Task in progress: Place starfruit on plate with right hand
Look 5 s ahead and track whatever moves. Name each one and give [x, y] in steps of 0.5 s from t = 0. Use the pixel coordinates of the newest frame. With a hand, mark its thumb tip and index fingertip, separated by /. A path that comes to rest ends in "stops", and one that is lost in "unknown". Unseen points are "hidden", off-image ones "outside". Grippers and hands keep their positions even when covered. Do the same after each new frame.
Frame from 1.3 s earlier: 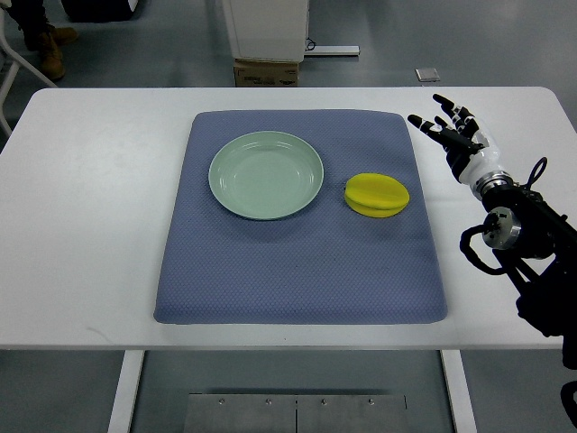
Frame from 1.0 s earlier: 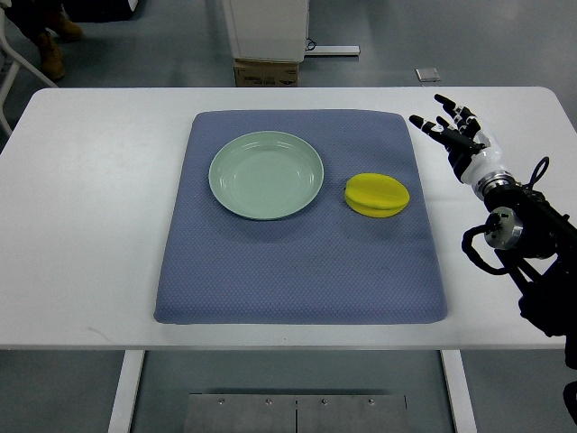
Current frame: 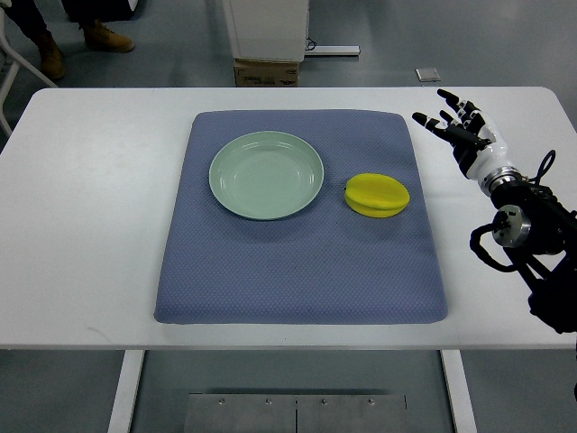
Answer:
yellow starfruit: [377, 195] [377, 195] [377, 195] [377, 195] [377, 195] [377, 190] [376, 182] [376, 174] [350, 152] [306, 147] [303, 151]
black and white robot hand: [414, 115]/[438, 91] [404, 121]/[425, 90] [382, 152]/[393, 108] [358, 191]/[356, 137] [347, 212]/[338, 159] [349, 212]/[338, 164] [352, 200]/[344, 159] [356, 187]/[349, 153] [331, 165]/[324, 132] [287, 161]/[279, 128] [284, 165]/[276, 133]

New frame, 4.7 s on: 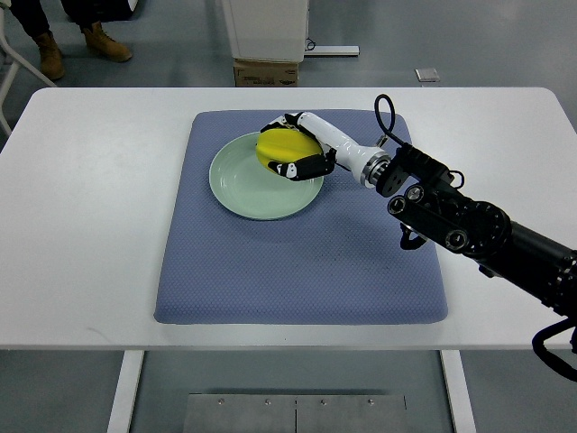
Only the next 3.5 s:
yellow starfruit: [288, 150] [300, 156] [292, 169] [285, 182] stops
black and white robot hand: [270, 164]/[261, 131] [281, 170]/[272, 138] [274, 183]/[263, 152] [274, 199]/[260, 151] [276, 175]/[269, 124] [297, 134]/[308, 89] [347, 114]/[371, 82] [375, 101]/[402, 77]

